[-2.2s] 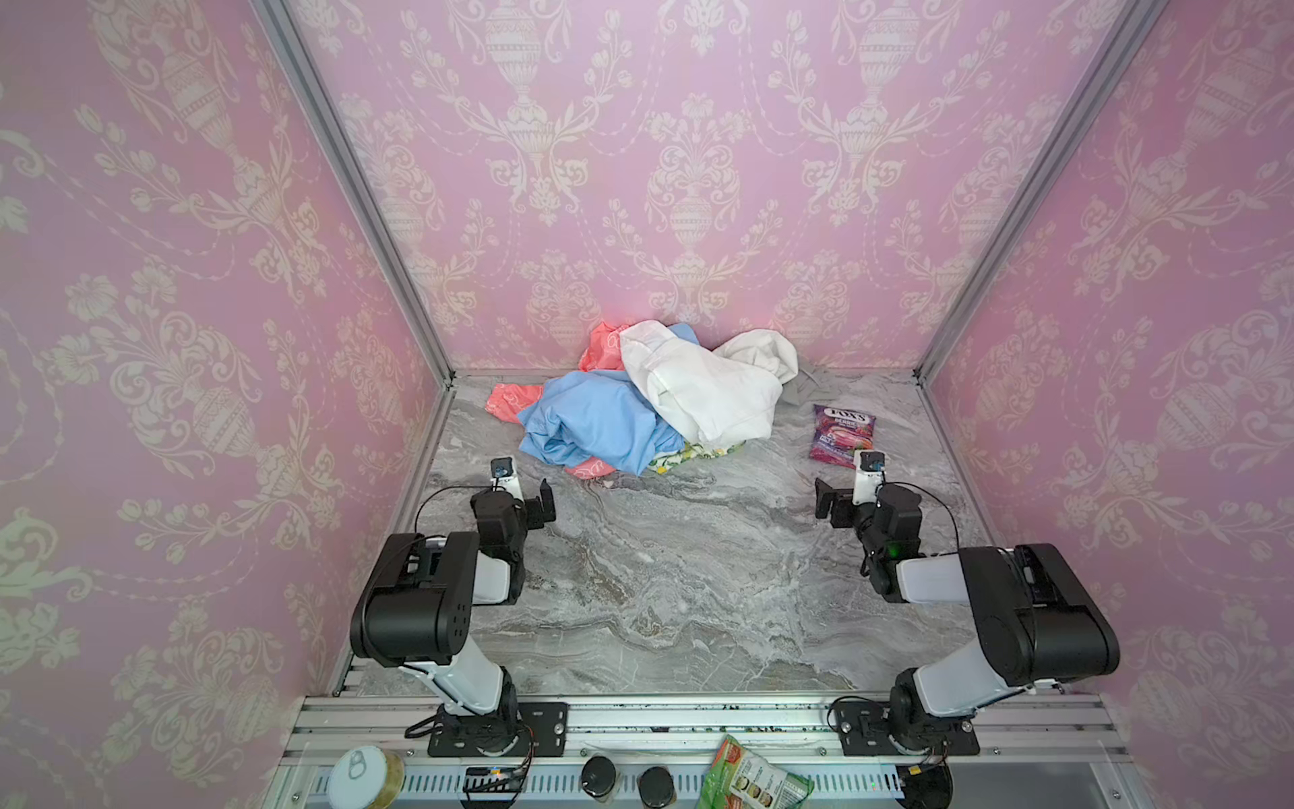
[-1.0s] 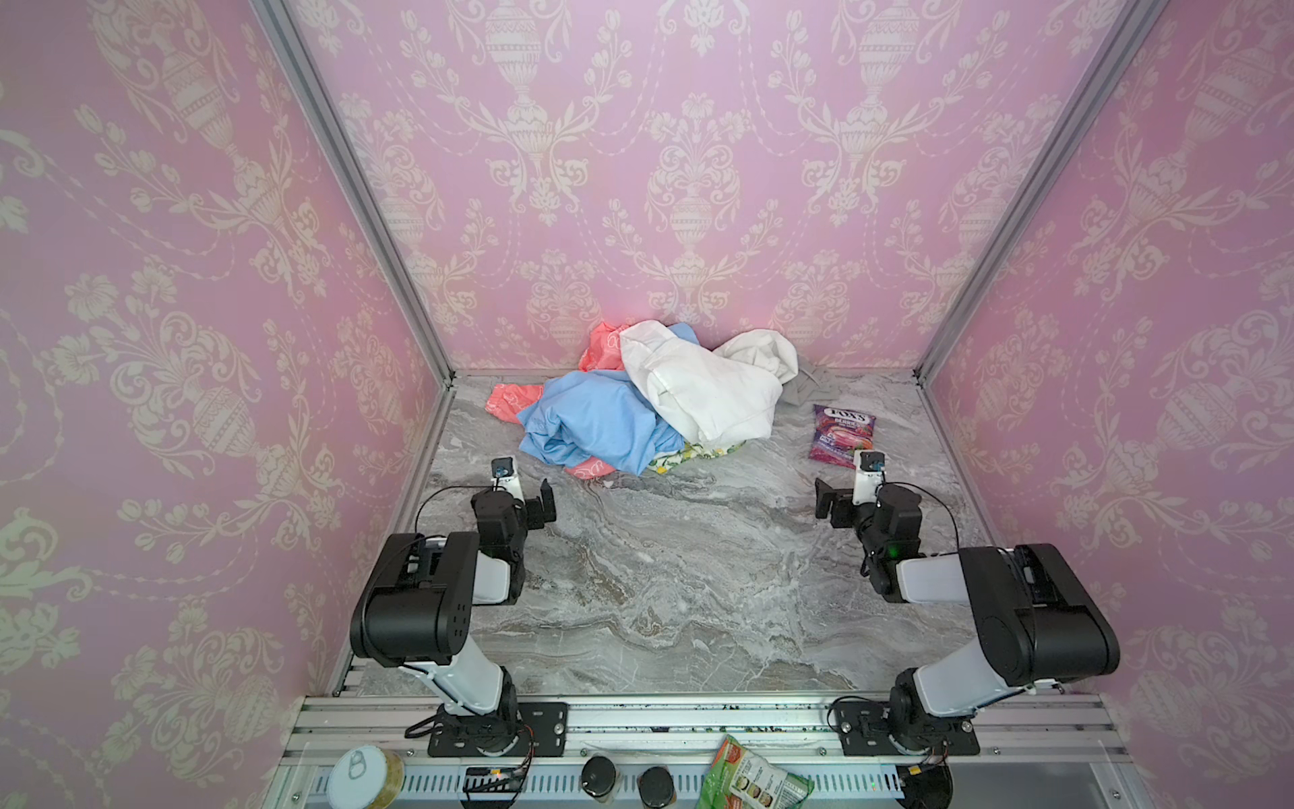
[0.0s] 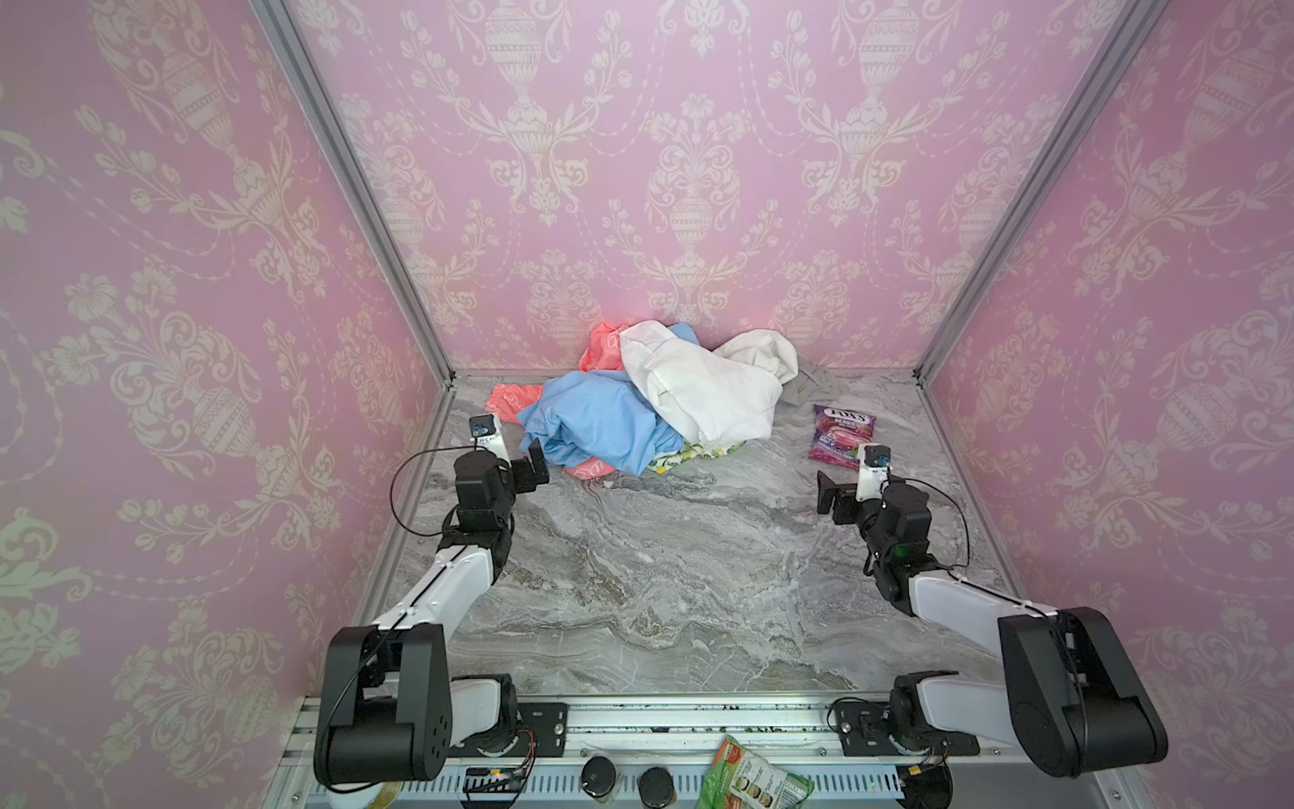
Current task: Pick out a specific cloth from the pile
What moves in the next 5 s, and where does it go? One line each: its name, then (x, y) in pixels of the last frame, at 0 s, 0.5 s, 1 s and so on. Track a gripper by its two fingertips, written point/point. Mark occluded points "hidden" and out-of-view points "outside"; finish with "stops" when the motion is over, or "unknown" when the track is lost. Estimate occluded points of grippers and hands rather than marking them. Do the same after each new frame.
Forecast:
pink patterned cloth: (574, 398) (574, 398) (574, 398) (574, 398) (574, 398) (574, 398) (574, 398) (574, 396) (577, 388) (590, 373) (605, 343)
light blue cloth: (605, 415) (605, 415) (605, 415) (605, 415) (605, 415) (605, 415) (605, 415) (604, 411) (602, 390) (606, 354) (617, 337)
robot's left gripper: (486, 449)/(538, 442) (534, 488)/(562, 464) (581, 514)/(590, 493) (592, 481)/(595, 466) (589, 483)/(592, 467) (587, 485)/(588, 469) (588, 477)/(590, 462) (588, 452)/(589, 451) (583, 408)/(583, 406) (569, 337)/(570, 336) (574, 255)/(575, 254)
robot's right gripper: (819, 473)/(870, 470) (808, 458)/(853, 459) (792, 457)/(834, 457) (790, 455)/(833, 454) (791, 455)/(836, 452) (792, 457)/(837, 453) (792, 457)/(837, 453) (792, 457)/(839, 453) (793, 455)/(840, 452) (786, 445)/(833, 442) (755, 409)/(800, 398)

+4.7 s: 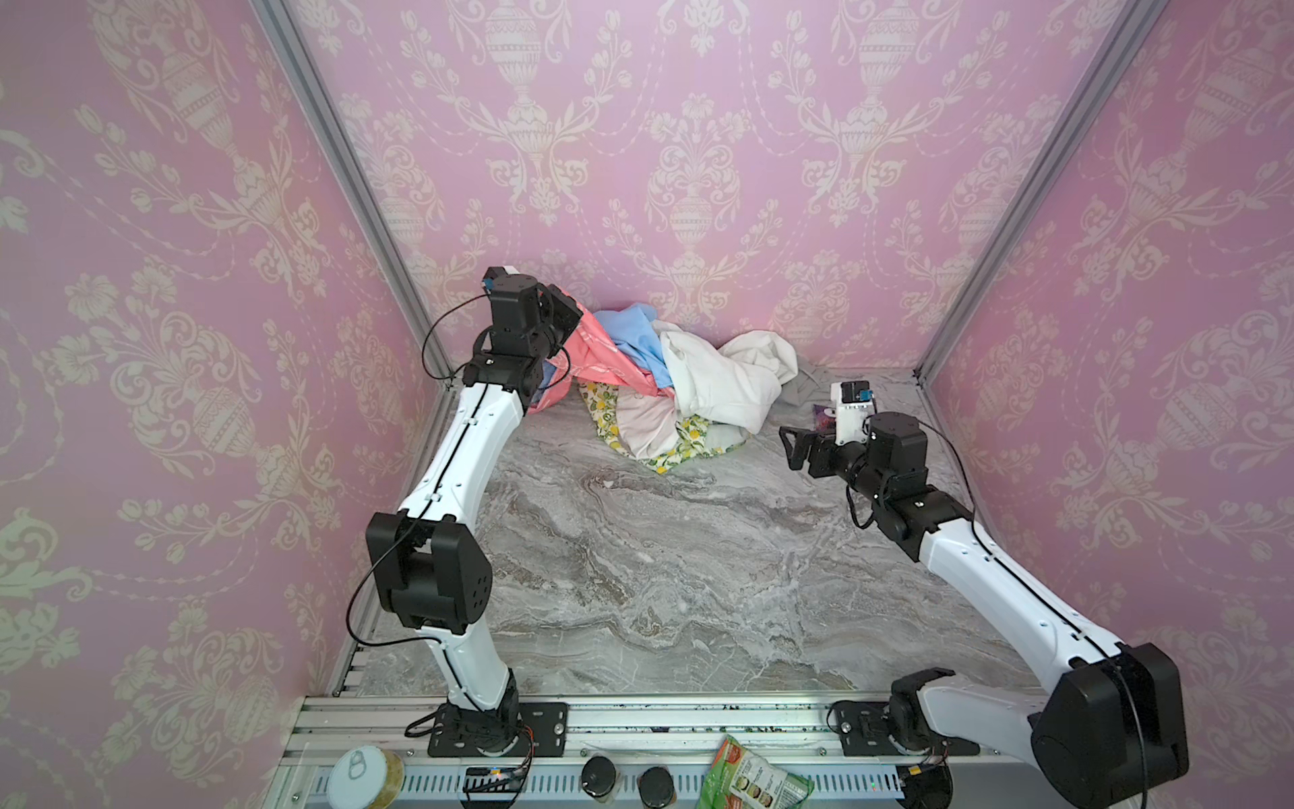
pink patterned cloth: (594, 358) (615, 330) (621, 328) (621, 334) (679, 327) (710, 339) (714, 358) (712, 370) (717, 364) (726, 354) (718, 350)
light blue cloth: (615, 346) (619, 330) (622, 337) (623, 347) (650, 358) (676, 376) (694, 387) (699, 391) (687, 389) stops
white cloth: (720, 378) (722, 372) (723, 374) (724, 374) (718, 405) (711, 425) stops
robot's left gripper: (569, 300)/(570, 299) (593, 217)/(594, 215) (623, 224)/(625, 223) (617, 239)/(618, 239) (604, 286)/(609, 283) (612, 347)/(635, 335) (624, 366)/(650, 362) (637, 381)/(678, 402) (697, 369)/(742, 394) (715, 337)/(729, 340) (686, 323)/(690, 324)
robot's right gripper: (781, 430)/(826, 425) (723, 393)/(767, 378) (655, 378)/(699, 361) (660, 341)/(663, 340) (695, 249)/(698, 249) (732, 258)/(734, 258) (736, 285)/(739, 285) (734, 299)/(737, 299) (739, 312)/(742, 312) (745, 312)/(748, 313) (736, 327)/(761, 332)

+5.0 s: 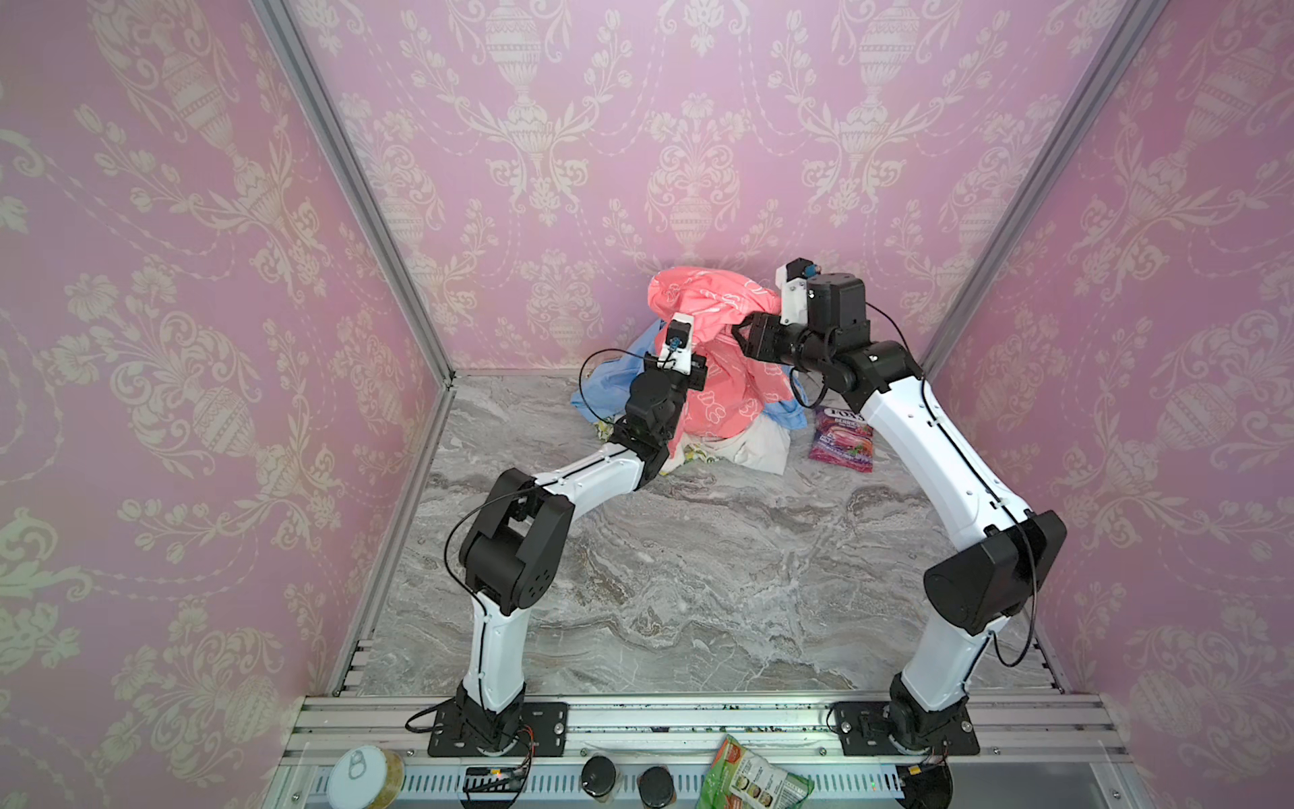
pink patterned cloth: (718, 350) (665, 324) (645, 298) (566, 349) (513, 446) (525, 423) (526, 415) (491, 457) (512, 509) (525, 533) (530, 533)
light blue cloth: (681, 382) (718, 376) (718, 373) (712, 368) (699, 370) stops
robot's left gripper: (686, 323)/(690, 324) (631, 289)/(636, 290) (600, 259)/(605, 259) (519, 291)/(525, 290) (462, 396)/(468, 395) (476, 384)/(480, 381) (474, 393)/(475, 390) (458, 432)/(460, 429) (458, 496)/(462, 493) (466, 520)/(470, 518) (484, 505)/(488, 504)
robot's right gripper: (736, 327)/(761, 332) (758, 363)/(802, 361) (759, 412)/(801, 405) (741, 439)/(781, 428) (726, 464)/(763, 450) (723, 470)/(760, 456) (716, 475)/(751, 461) (712, 478)/(747, 463) (710, 480)/(746, 465) (680, 507)/(711, 483) (654, 538)/(682, 510)

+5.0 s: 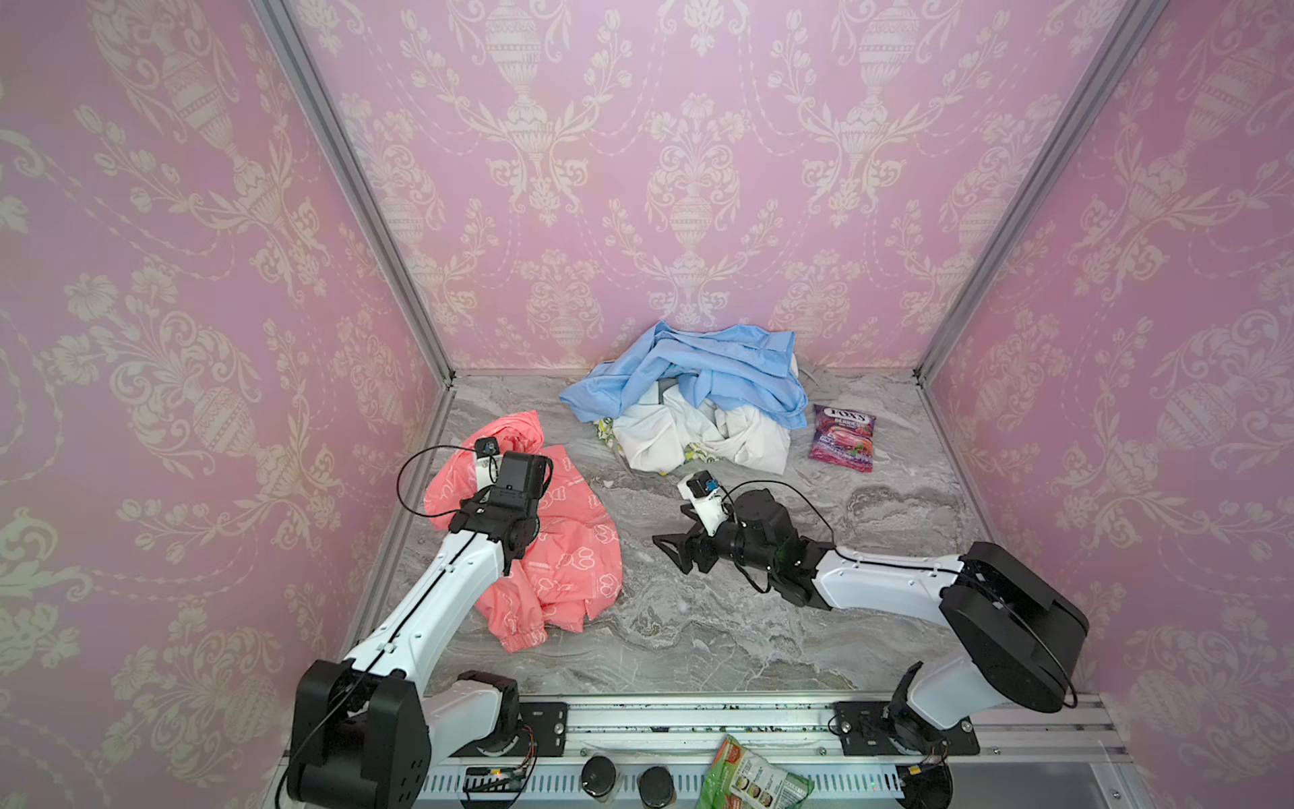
pink patterned cloth: (530, 532) (536, 545) (530, 536) (516, 533) (503, 542) (500, 552) (496, 559) (497, 560) (497, 556) (494, 553) (485, 548)
robot's left gripper: (482, 504)/(487, 503) (505, 514)/(509, 514) (508, 503)/(512, 504) (486, 502)/(489, 503) (470, 519)/(474, 519) (463, 523)/(475, 525) (453, 506)/(505, 508) (491, 462)/(547, 462) (517, 480)/(566, 482) (505, 484)/(553, 483) (495, 495)/(543, 491)
robot's right gripper: (654, 539)/(681, 510) (667, 529)/(697, 502) (676, 522)/(708, 497) (680, 516)/(713, 492) (681, 513)/(713, 489) (684, 519)/(716, 495) (686, 520)/(721, 492) (738, 484)/(783, 464) (831, 488)/(886, 488) stops

